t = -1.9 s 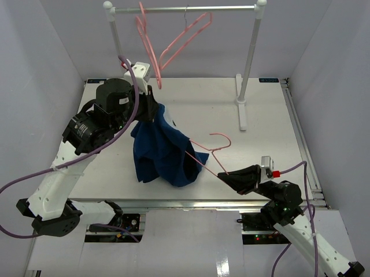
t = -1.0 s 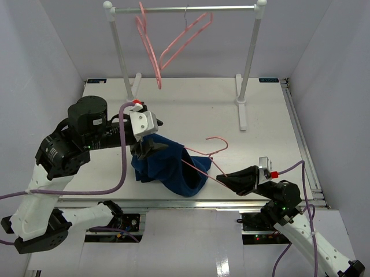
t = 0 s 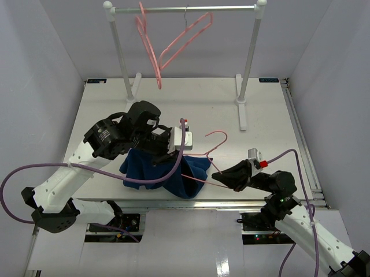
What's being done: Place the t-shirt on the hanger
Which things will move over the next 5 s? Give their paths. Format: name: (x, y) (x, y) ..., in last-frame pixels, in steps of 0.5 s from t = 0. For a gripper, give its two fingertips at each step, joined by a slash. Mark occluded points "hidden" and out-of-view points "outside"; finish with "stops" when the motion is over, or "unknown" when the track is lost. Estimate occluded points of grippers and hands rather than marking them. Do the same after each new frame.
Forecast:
dark blue t-shirt: (165, 171) (167, 171) (165, 175) (161, 172) (162, 171) (162, 170) (163, 169) (165, 165) (170, 165) (179, 178) (184, 182)
thin pink hanger: (195, 164) (190, 162) (182, 162) (174, 143) (171, 137) (172, 135) (176, 143) (180, 150) (184, 152) (191, 166) (191, 172)
robot's left gripper: (182, 159)/(182, 161) (199, 158)/(199, 163) (193, 161)/(193, 162) (182, 138)/(182, 139) (179, 131)/(180, 132) (178, 129)/(179, 130) (177, 136)/(178, 137) (176, 144)/(177, 145) (185, 146)/(185, 147) (194, 163)/(195, 164) (198, 166)/(198, 167)
robot's right gripper: (211, 175)/(211, 175) (208, 175)/(208, 174) (210, 169)/(211, 163) (218, 153)/(224, 144) (197, 159)/(204, 152) (188, 160)/(189, 158) (208, 143)/(209, 143) (227, 131)/(228, 131) (214, 133)/(215, 132) (206, 160)/(210, 151) (197, 160)/(199, 148)

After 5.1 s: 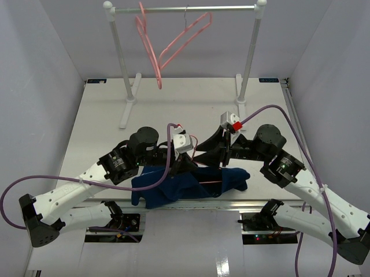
dark blue t-shirt: (185, 183) (184, 183) (193, 173) (202, 174) (202, 177) (201, 179) (201, 179) (199, 177) (203, 176) (202, 174) (201, 167)
thin pink hanger: (191, 172) (191, 169) (194, 159) (197, 159) (197, 162) (197, 165) (197, 167) (198, 163) (200, 163) (200, 159) (197, 154)
robot's left gripper: (198, 167)/(198, 168) (195, 167)/(196, 169) (191, 150)/(197, 163) (185, 152)/(192, 168) (185, 157)/(191, 172) (182, 165)/(183, 183) (181, 165)/(182, 184) (179, 163)/(180, 183) (180, 159)/(182, 178) (183, 164)/(183, 183) (182, 166)/(181, 185)
robot's right gripper: (192, 159)/(194, 149) (182, 154)/(182, 153) (190, 140)/(190, 140) (190, 143)/(190, 142) (191, 143)/(192, 143) (185, 150)/(185, 149) (184, 151)/(184, 150) (182, 144)/(182, 144) (186, 145)/(186, 144) (185, 142)/(186, 142) (181, 135)/(182, 134)

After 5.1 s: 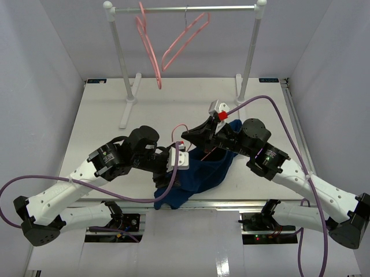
dark blue t-shirt: (201, 166) (210, 160) (224, 158) (227, 157) (227, 156) (209, 157) (226, 159) (223, 158) (221, 156) (207, 157) (218, 159)
thin pink hanger: (197, 153) (212, 143) (225, 138) (229, 138) (231, 136) (232, 129) (233, 135) (235, 133) (238, 136) (231, 140) (234, 131)
robot's left gripper: (182, 165)/(181, 185) (171, 150)/(177, 169) (170, 150)/(178, 163) (178, 154)/(184, 162) (181, 161)/(182, 162) (172, 146)/(173, 147) (171, 148)/(180, 159) (181, 159)/(181, 160) (176, 145)/(176, 145) (167, 126)/(167, 126) (157, 121)/(175, 135)
robot's right gripper: (182, 134)/(182, 133) (204, 120)/(204, 119) (220, 114)/(221, 113) (226, 113)/(226, 113) (229, 112)/(230, 111) (237, 112)/(238, 112) (233, 115)/(234, 114) (238, 113)/(239, 113) (238, 118)/(239, 118) (235, 129)/(235, 129) (234, 110)/(235, 110)

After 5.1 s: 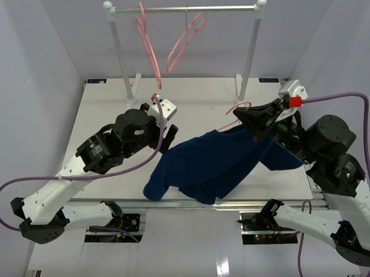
dark blue t-shirt: (220, 159) (219, 150) (230, 142) (224, 147) (217, 149) (220, 147) (221, 140) (209, 150) (211, 150) (220, 147) (227, 140)
thin pink hanger: (235, 130) (230, 117) (238, 108) (237, 117) (236, 125) (235, 118) (228, 108) (216, 121) (220, 121) (231, 115) (246, 105)
robot's left gripper: (157, 122)/(175, 136) (154, 126)/(169, 145) (159, 128)/(174, 144) (169, 135)/(169, 135) (152, 122)/(152, 122) (145, 115)/(162, 129) (152, 115)/(167, 133) (183, 116)/(193, 136) (170, 117)/(181, 138) (160, 131)/(172, 149) (158, 126)/(158, 126)
robot's right gripper: (233, 109)/(234, 108) (239, 83)/(240, 82) (243, 86)/(244, 85) (244, 96)/(244, 95) (236, 107)/(237, 106) (243, 87)/(244, 87) (221, 93)/(221, 92) (211, 102)/(211, 101) (218, 99)/(219, 99) (232, 91)/(233, 90) (248, 79)/(249, 78)

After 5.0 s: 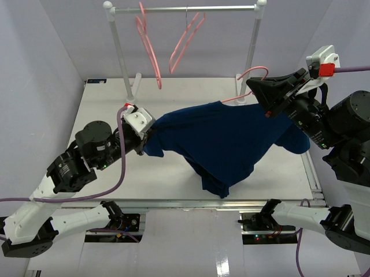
dark blue t-shirt: (227, 140) (221, 143) (226, 149) (220, 153) (209, 155) (203, 159) (198, 169) (192, 179) (193, 174) (208, 165) (228, 153)
thin pink hanger: (246, 105) (242, 115) (240, 120) (229, 122) (212, 126) (207, 132) (202, 148) (195, 161) (196, 150) (210, 133) (233, 110)
robot's left gripper: (158, 126)/(158, 126) (146, 117)/(147, 118) (143, 113)/(159, 124) (162, 111)/(174, 132) (189, 122)/(197, 141) (192, 134)/(193, 134) (186, 152)/(186, 152) (175, 165)/(175, 165) (178, 158)/(178, 159) (157, 117)/(175, 136) (160, 123)/(180, 133)
robot's right gripper: (248, 79)/(249, 78) (239, 95)/(239, 94) (247, 94)/(248, 93) (222, 100)/(222, 99) (208, 105)/(209, 104) (206, 107)/(207, 106) (214, 137)/(226, 112) (216, 170)/(220, 146) (218, 163)/(218, 161) (232, 152)/(233, 151) (251, 142)/(252, 141)

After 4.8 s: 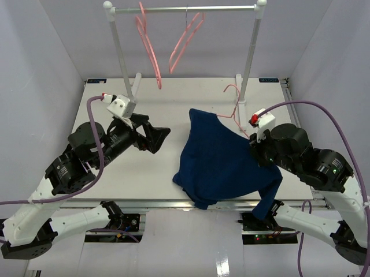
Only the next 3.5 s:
dark blue t-shirt: (227, 163) (230, 132) (234, 102) (231, 91) (227, 81) (222, 76) (221, 82) (220, 83)
thin pink hanger: (231, 126) (235, 81) (233, 55) (236, 44) (233, 37) (228, 37) (225, 44) (223, 44)
robot's left gripper: (151, 116)/(172, 128) (168, 145)/(187, 151) (166, 146)/(184, 150) (165, 155)/(183, 160) (164, 155)/(181, 160) (165, 156)/(182, 162) (167, 156)/(183, 163) (165, 156)/(181, 165)
robot's right gripper: (248, 150)/(248, 149) (249, 94)/(250, 94) (243, 84)/(244, 83) (241, 70)/(242, 70) (237, 62)/(238, 62) (231, 62)/(232, 62) (220, 67)/(241, 64) (230, 101)/(251, 97)

